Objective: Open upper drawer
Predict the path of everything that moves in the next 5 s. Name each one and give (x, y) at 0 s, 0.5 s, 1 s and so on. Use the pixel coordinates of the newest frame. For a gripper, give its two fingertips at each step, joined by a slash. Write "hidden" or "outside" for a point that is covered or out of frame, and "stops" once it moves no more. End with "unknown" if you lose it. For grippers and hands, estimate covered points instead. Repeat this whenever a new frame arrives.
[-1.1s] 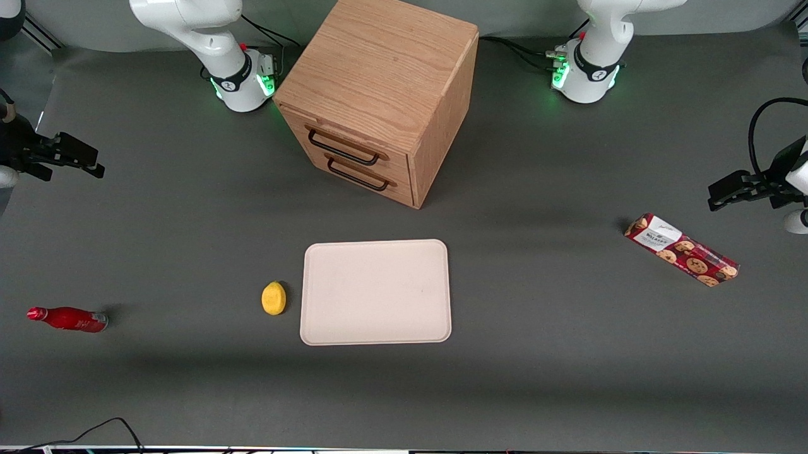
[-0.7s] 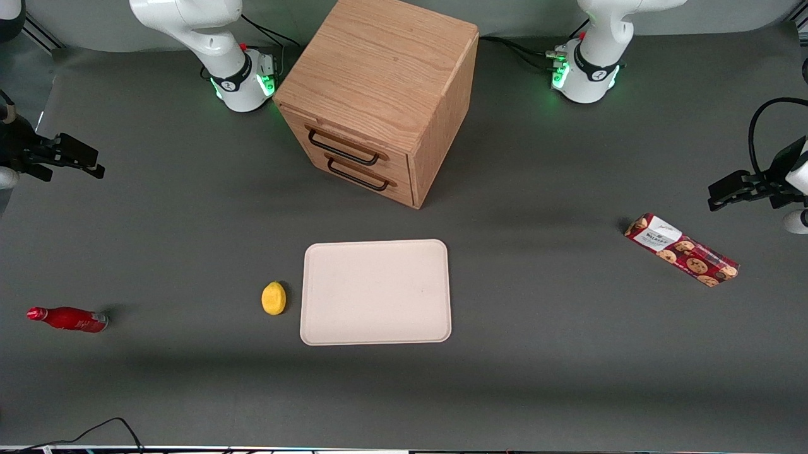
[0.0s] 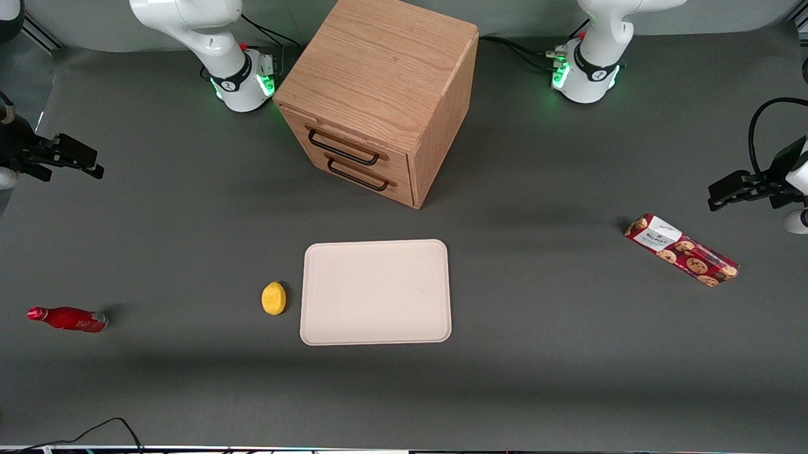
gripper: (51, 177)/(100, 175) (70, 178)/(119, 173) (166, 168)/(211, 150) (227, 160)/(267, 136) (265, 163)/(296, 130) (285, 176)/(313, 144) (316, 177)/(341, 145) (324, 181)/(346, 149) stops

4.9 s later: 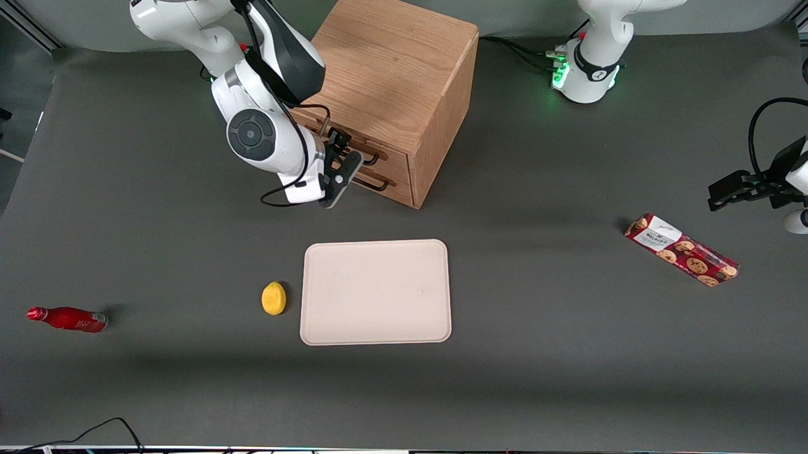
upper wooden drawer with black handle: (372, 101) (370, 105) (365, 115) (358, 128) (351, 140) (345, 151) (339, 163) (334, 172) (331, 179) (329, 183) (328, 185)
gripper: (324, 182)/(345, 150) (325, 188)/(346, 158) (316, 199)/(336, 167) (303, 210)/(323, 177) (291, 224)/(310, 191) (280, 235)/(299, 201) (264, 250)/(283, 215) (255, 261)/(274, 226) (250, 265)/(269, 229) (245, 269)/(266, 233) (243, 270)/(264, 234)

